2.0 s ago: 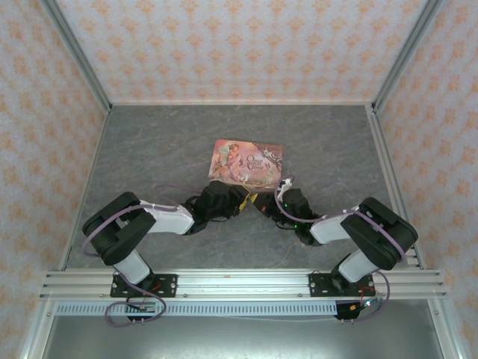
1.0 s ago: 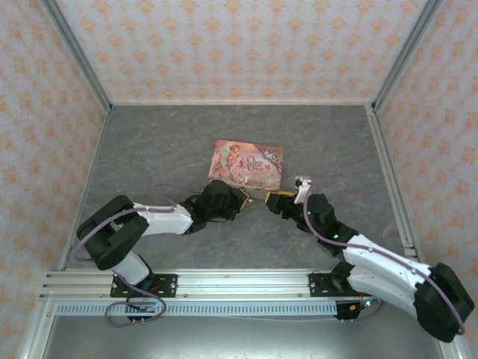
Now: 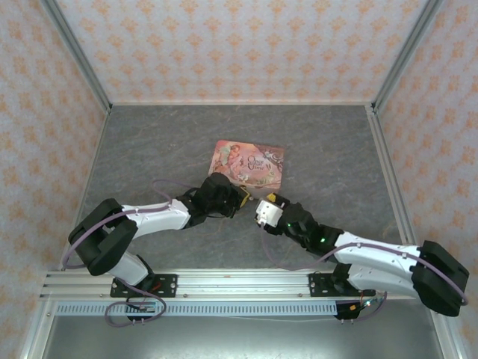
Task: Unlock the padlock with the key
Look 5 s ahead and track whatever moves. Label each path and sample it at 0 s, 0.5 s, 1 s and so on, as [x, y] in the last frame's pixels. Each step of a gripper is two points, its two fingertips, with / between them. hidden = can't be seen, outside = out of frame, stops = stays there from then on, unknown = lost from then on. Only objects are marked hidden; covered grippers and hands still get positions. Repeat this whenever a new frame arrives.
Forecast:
robot's left gripper: [246, 196]/[247, 195] [246, 198]/[246, 197] [245, 197]/[246, 196] [245, 197]/[245, 196] [244, 197]/[245, 196] [243, 196]/[243, 195] [242, 197]/[242, 196] [239, 202]/[244, 193] [217, 195]/[227, 181] [198, 198]/[212, 184] [188, 194]/[205, 178]
robot's right gripper: [260, 213]/[269, 197] [254, 209]/[260, 197] [250, 204]/[254, 196] [250, 199]/[251, 198] [250, 198]/[250, 198] [248, 197]/[248, 197] [247, 199]/[247, 199] [246, 203]/[246, 203] [244, 204]/[244, 204] [241, 205]/[241, 205] [243, 205]/[245, 207]

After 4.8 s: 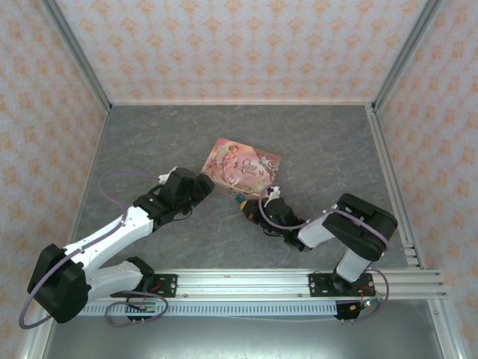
pink storybook box: [241, 171] [241, 171] [241, 171] [240, 165] [233, 168] [229, 171] stops
small blue padlock: [239, 197] [231, 200] [229, 200] [232, 195] [238, 194] [238, 197] stops
robot's left gripper: [194, 198]/[209, 183] [184, 184]/[201, 169] [194, 167]/[213, 157] [205, 170]/[219, 165] [203, 183]/[215, 178] [199, 191]/[212, 184] stops
robot's right gripper: [243, 205]/[243, 205] [247, 202]/[254, 206] [244, 199]/[257, 203] [248, 188]/[260, 193] [252, 177]/[265, 180] [254, 186]/[262, 186] [244, 193]/[252, 192] [238, 191]/[245, 190] [235, 192]/[241, 192] [237, 193]/[241, 193] [239, 194]/[241, 194]

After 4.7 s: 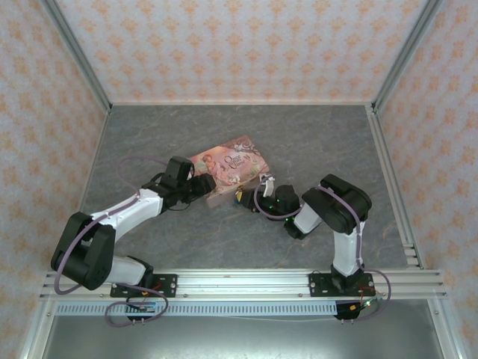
small blue padlock: [238, 199] [238, 199] [238, 198] [241, 195] [245, 188] [257, 186] [273, 200] [283, 218] [277, 225] stops
small silver key: [235, 203] [236, 203] [236, 203] [237, 199] [242, 192] [254, 190] [271, 204] [281, 223] [276, 230] stops
robot's left gripper: [200, 192]/[213, 184] [199, 191]/[212, 184] [199, 191]/[212, 184] [200, 192]/[213, 185] [200, 193]/[213, 184] [187, 192]/[206, 182] [164, 174]/[187, 164] [158, 173]/[184, 165] [156, 173]/[183, 165] [157, 173]/[184, 165] [157, 169]/[183, 161]
robot's right gripper: [238, 194]/[241, 194] [240, 194]/[241, 194] [242, 193]/[242, 193] [245, 189]/[245, 189] [251, 183]/[252, 183] [263, 179]/[263, 179] [280, 187]/[280, 187] [288, 214]/[288, 214] [278, 218]/[278, 218] [275, 218]/[275, 218] [272, 204]/[281, 204]

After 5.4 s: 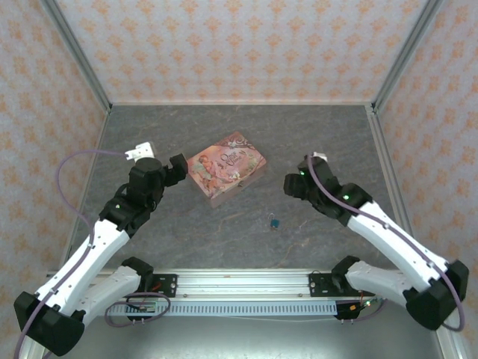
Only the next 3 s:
robot's left gripper: [150, 166]/[178, 157] [127, 168]/[155, 155] [128, 172]/[158, 162] [134, 170]/[163, 165] [138, 171]/[166, 167] [141, 171]/[167, 168] [143, 167]/[169, 164]
robot's right gripper: [290, 181]/[309, 183] [317, 180]/[348, 183] [327, 180]/[356, 186] [333, 171]/[359, 180] [322, 170]/[347, 176] [326, 159]/[351, 165] [323, 161]/[347, 167]

